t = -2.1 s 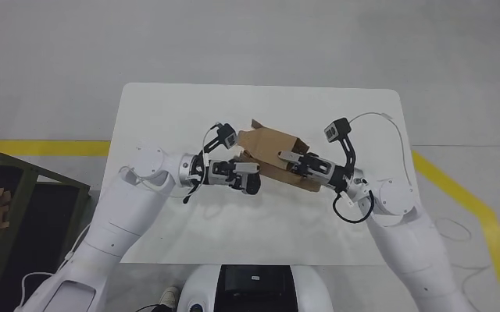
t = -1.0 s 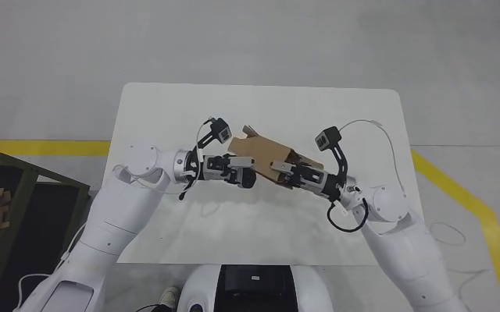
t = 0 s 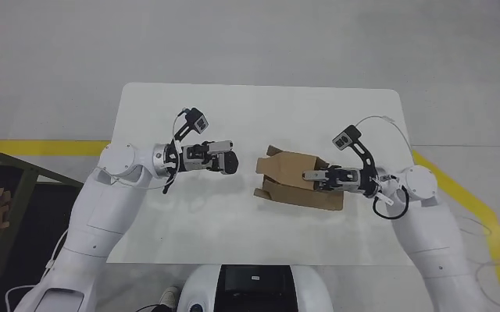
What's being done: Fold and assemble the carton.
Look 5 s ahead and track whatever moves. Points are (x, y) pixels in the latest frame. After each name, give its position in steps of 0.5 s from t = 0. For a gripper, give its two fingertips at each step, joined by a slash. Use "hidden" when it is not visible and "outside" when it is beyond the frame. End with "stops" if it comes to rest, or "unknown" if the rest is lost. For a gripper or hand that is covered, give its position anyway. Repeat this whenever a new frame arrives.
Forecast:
brown cardboard carton: (297, 179) (294, 180) (291, 180) (288, 180) (285, 184) (282, 188) (280, 191) stops
robot's left gripper: (238, 163)/(230, 144) (248, 169)/(242, 150) (254, 171)/(248, 152) (251, 171)/(246, 152) (254, 167)/(247, 148) (262, 167)/(253, 147) (270, 173)/(264, 155) (270, 179)/(268, 164) (267, 180)/(265, 165) (255, 162)/(245, 143) (252, 169)/(246, 149)
robot's right gripper: (302, 175)/(302, 175) (299, 178)/(299, 178) (293, 182)/(293, 183) (293, 177)/(292, 177) (287, 183)/(287, 183) (280, 188)/(280, 188) (278, 187)/(278, 188) (277, 188)/(277, 188) (277, 188)/(277, 188) (284, 185)/(283, 185) (282, 190)/(282, 190)

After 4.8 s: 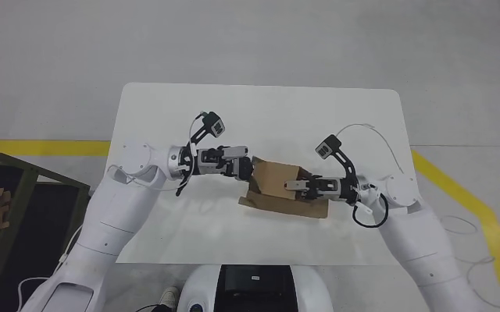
brown cardboard carton: (282, 188) (273, 195) (278, 190) (282, 184) (283, 179) (284, 175) (286, 168) stops
robot's left gripper: (252, 169)/(246, 150) (254, 167)/(247, 148) (254, 164)/(247, 145) (259, 168)/(252, 151) (260, 164)/(252, 147) (261, 167)/(253, 150) (267, 179)/(260, 163) (263, 169)/(255, 152) (257, 165)/(252, 149) (261, 166)/(256, 151) (262, 165)/(257, 150)
robot's right gripper: (284, 185)/(284, 185) (277, 197)/(277, 197) (279, 192)/(279, 192) (285, 175)/(285, 175) (287, 171)/(287, 171) (287, 170)/(286, 170) (288, 164)/(287, 164) stops

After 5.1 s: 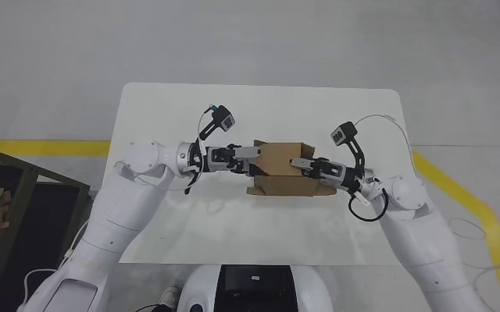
brown cardboard carton: (287, 168) (291, 161) (291, 160) (291, 160) (292, 159) (291, 159) (287, 159) (287, 160) (289, 161) (294, 165) (300, 169)
robot's left gripper: (263, 165)/(258, 151) (266, 173)/(261, 158) (268, 173)/(262, 157) (272, 176)/(267, 159) (278, 187)/(275, 169) (282, 190)/(279, 170) (279, 187)/(277, 168) (276, 187)/(274, 168) (273, 184)/(270, 165) (272, 185)/(269, 165) (261, 178)/(255, 157)
robot's right gripper: (290, 161)/(289, 161) (293, 153)/(293, 153) (294, 152)/(294, 152) (293, 152)/(293, 152) (294, 151)/(294, 151) (293, 154)/(292, 154) (289, 158)/(289, 158) (288, 160)/(288, 160) (288, 162)/(288, 162) (286, 163)/(286, 163) (302, 158)/(301, 158)

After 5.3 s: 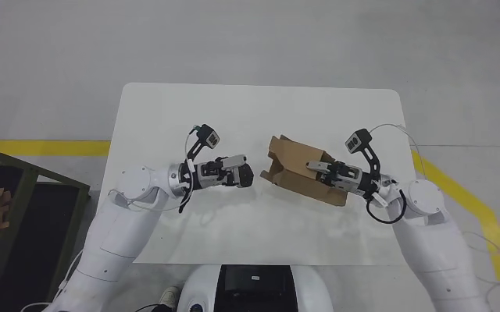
brown cardboard carton: (303, 171) (303, 171) (302, 172) (302, 172) (302, 172) (302, 174) (302, 184) (302, 192) (301, 193) (301, 195) (299, 197)
robot's left gripper: (253, 175)/(244, 158) (253, 174)/(244, 159) (242, 168)/(242, 187) (234, 150)/(240, 189) (231, 150)/(241, 190) (234, 165)/(246, 212) (246, 164)/(253, 218) (249, 166)/(251, 221) (262, 184)/(260, 240) (271, 189)/(265, 246) (276, 183)/(269, 241)
robot's right gripper: (306, 164)/(306, 164) (306, 165)/(306, 165) (306, 165)/(306, 165) (306, 165)/(306, 165) (306, 165)/(306, 165) (306, 165)/(306, 165) (312, 186)/(312, 186) (306, 187)/(305, 187) (302, 190)/(301, 190) (302, 192)/(302, 192) (302, 196)/(302, 196)

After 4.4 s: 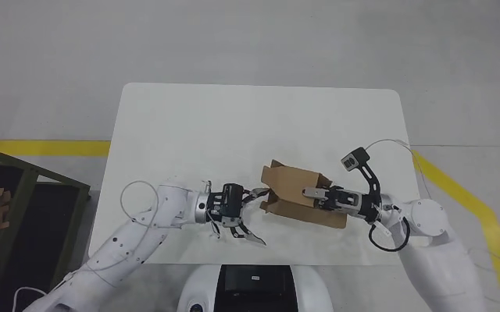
robot's left gripper: (270, 188)/(264, 246) (275, 184)/(268, 241) (277, 182)/(269, 240) (277, 180)/(269, 238) (278, 182)/(271, 235) (275, 182)/(270, 231) (274, 182)/(270, 229) (268, 177)/(266, 234) (271, 184)/(268, 242) (278, 187)/(272, 246) (280, 185)/(273, 242)
robot's right gripper: (302, 191)/(302, 191) (302, 195)/(302, 195) (299, 199)/(298, 200) (298, 200)/(298, 200) (297, 199)/(297, 199) (299, 199)/(298, 199) (300, 197)/(300, 197) (301, 194)/(301, 194) (304, 190)/(304, 190) (301, 194)/(301, 194) (300, 197)/(299, 197)

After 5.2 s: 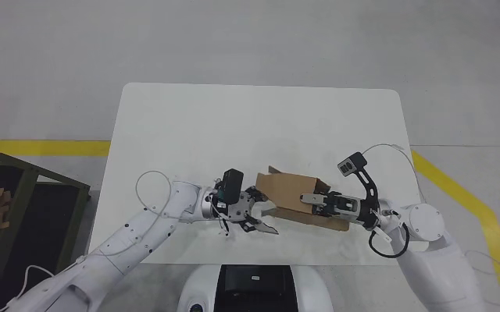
robot's left gripper: (282, 189)/(277, 235) (278, 188)/(274, 229) (273, 188)/(271, 217) (274, 187)/(273, 209) (279, 187)/(279, 200) (266, 179)/(268, 194) (260, 183)/(262, 203) (243, 166)/(251, 221) (249, 161)/(259, 211) (256, 156)/(267, 205) (263, 156)/(274, 205)

